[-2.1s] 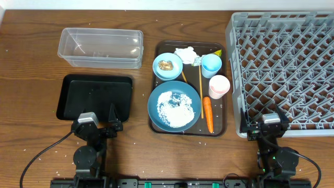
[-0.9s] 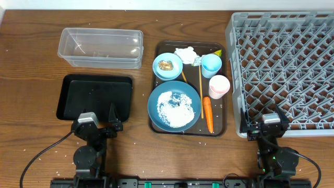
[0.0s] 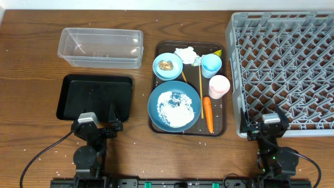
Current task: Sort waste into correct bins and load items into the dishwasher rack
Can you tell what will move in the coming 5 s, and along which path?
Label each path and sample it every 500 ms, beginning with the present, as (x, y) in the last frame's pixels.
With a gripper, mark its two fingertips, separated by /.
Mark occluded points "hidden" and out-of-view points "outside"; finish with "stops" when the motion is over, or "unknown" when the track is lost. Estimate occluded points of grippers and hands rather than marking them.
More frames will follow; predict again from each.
dark blue plate: (174, 107) (174, 107) (174, 107) (174, 107) (174, 107) (174, 107) (174, 107) (174, 107) (174, 107) (173, 103) (169, 96)
light blue bowl: (168, 66) (168, 66) (168, 66) (168, 66) (168, 66) (168, 66) (168, 66) (168, 66) (168, 66) (167, 64) (167, 58)
white rice: (175, 110) (175, 110) (175, 110) (175, 110) (175, 110) (175, 110) (175, 110) (175, 110) (175, 110) (173, 106) (168, 97)
brown food scrap: (165, 65) (165, 65) (165, 65) (165, 65) (165, 65) (165, 65) (165, 65) hidden (165, 65) (165, 62) (164, 56)
robot's left gripper: (84, 110)/(111, 105) (84, 110)/(111, 105) (84, 110)/(111, 105) (84, 110)/(111, 105) (82, 110)/(109, 104) (92, 111)/(118, 108) (122, 73)/(146, 74) (184, 85)/(203, 98) (192, 98)/(206, 113) (194, 108)/(198, 111) (193, 108)/(194, 108)
robot's right gripper: (242, 109)/(272, 105) (242, 109)/(272, 105) (245, 108)/(275, 104) (245, 104)/(278, 97) (246, 73)/(284, 53) (211, 41)/(227, 24) (223, 40)/(243, 27) (229, 44)/(254, 33) stops

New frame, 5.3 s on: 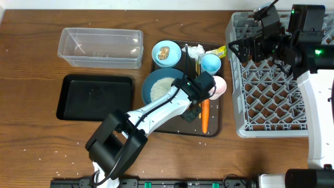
dark blue plate: (168, 92) (170, 93) (168, 89) (154, 79) (140, 75) (127, 81) (114, 86) (107, 86) (105, 80) (106, 81) (129, 85)
light blue bowl: (166, 54) (166, 54) (165, 51) (161, 52) stops
pink cup: (216, 87) (216, 87) (214, 87) (207, 89) (204, 89) stops
white rice: (166, 92) (170, 92) (169, 88) (155, 79) (141, 79) (125, 91) (109, 103) (103, 106) (104, 102) stops
brown food scrap: (164, 53) (164, 53) (162, 50) (157, 51) (154, 52) stops
brown serving tray: (185, 88) (185, 88) (181, 89) (177, 89) stops
orange carrot: (205, 114) (206, 114) (204, 115) (192, 117) (186, 118) stops
light blue cup: (210, 65) (210, 65) (209, 65) (205, 67) stops
wooden chopstick: (199, 91) (198, 91) (197, 91) (189, 92) (185, 92) stops
wooden chopstick: (197, 85) (197, 85) (195, 85) (188, 85) (183, 85) stops
robot's left gripper: (183, 109)/(184, 110) (178, 105)/(184, 113) (177, 108)/(178, 109) (174, 106)/(174, 106) (149, 80)/(150, 80) (130, 82)/(131, 82) (119, 83)/(119, 83) (107, 80)/(107, 80) (105, 78)/(105, 78) (105, 78)/(105, 78) (134, 82)/(134, 82)

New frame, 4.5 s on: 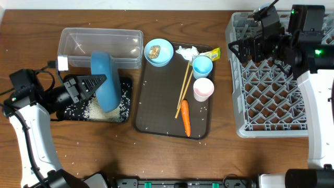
dark blue plate: (106, 81) (129, 85) (161, 92) (113, 79) (76, 79) (70, 78) (80, 72) (86, 74) (140, 76) (164, 92) (164, 96)
robot's left gripper: (105, 78)/(105, 78) (134, 82)/(134, 82) (178, 102)/(178, 102) (169, 91)/(169, 92) (97, 77)/(98, 77) (119, 70)/(120, 70) (78, 62)/(78, 61) (82, 64)/(82, 64) (145, 65)/(145, 65) (185, 101)/(186, 101) (179, 102)/(187, 108)

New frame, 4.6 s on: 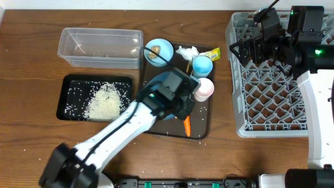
dark blue plate: (167, 96) (164, 97) (160, 98) stops
light blue bowl: (159, 52) (159, 52) (159, 52) (159, 52) (159, 54) (152, 52) (129, 57) (119, 82) (108, 98) (103, 90) (124, 74)
brown food scrap: (154, 52) hidden hidden hidden hidden hidden hidden (118, 83) hidden (101, 110) hidden
clear plastic bin: (101, 48) (101, 48) (101, 48) (101, 48) (101, 48) (98, 49) (93, 52) stops
orange carrot: (186, 118) (190, 118) (194, 119) stops
robot's left gripper: (186, 103)/(187, 103) (179, 101)/(188, 108) (160, 57)/(178, 65) (162, 48)/(176, 58) (167, 62)/(168, 62) (164, 51)/(165, 51) (146, 60)/(146, 60) (133, 79)/(133, 79) (114, 92)/(114, 92) (107, 85)/(107, 85) (125, 49)/(125, 50)

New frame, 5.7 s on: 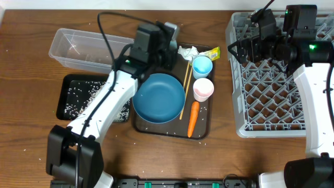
light blue bowl: (161, 51) (165, 57) stops
pink cup: (204, 89) (204, 89) (204, 89) (204, 89) (203, 90) (202, 95) (195, 85) (180, 63) (172, 57) (170, 57) (170, 57)
robot's left gripper: (174, 48)/(175, 48) (176, 66)/(176, 67) (166, 63)/(181, 75) (170, 51)/(188, 64) (184, 74)/(199, 87) (194, 94)/(199, 100) (195, 78)/(195, 78) (167, 54)/(168, 54) stops
robot's right gripper: (230, 47)/(254, 39) (230, 47)/(254, 39) (230, 47)/(254, 39) (224, 48)/(247, 39) (224, 52)/(248, 45) (225, 50)/(249, 44) (225, 50)/(250, 45) (210, 48)/(227, 37) (189, 57)/(191, 43) (187, 61)/(183, 44) (186, 61)/(183, 44)

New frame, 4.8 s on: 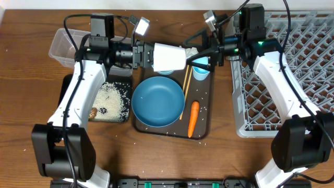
pink cup: (170, 57) (170, 56) (168, 56) (168, 57) (168, 58) (191, 45) (240, 32) (275, 51) (264, 65) (258, 79) (259, 95)
robot's left gripper: (169, 54)/(169, 54) (165, 54)/(165, 54) (165, 53)/(165, 53) (165, 54)/(165, 54) (165, 53)/(166, 55) (164, 52)/(166, 55) (160, 51)/(164, 54) (156, 53)/(161, 54) (146, 61)/(154, 62) (143, 64)/(152, 65) (143, 64)/(151, 65)
robot's right gripper: (187, 61)/(183, 44) (191, 59)/(186, 43) (187, 62)/(182, 45) (171, 70)/(167, 53) (170, 67)/(168, 55) (191, 51)/(191, 42) (253, 30)/(257, 31) (275, 51)/(283, 57) (254, 69)/(268, 72) (254, 82)/(269, 84) (255, 94)/(270, 95)

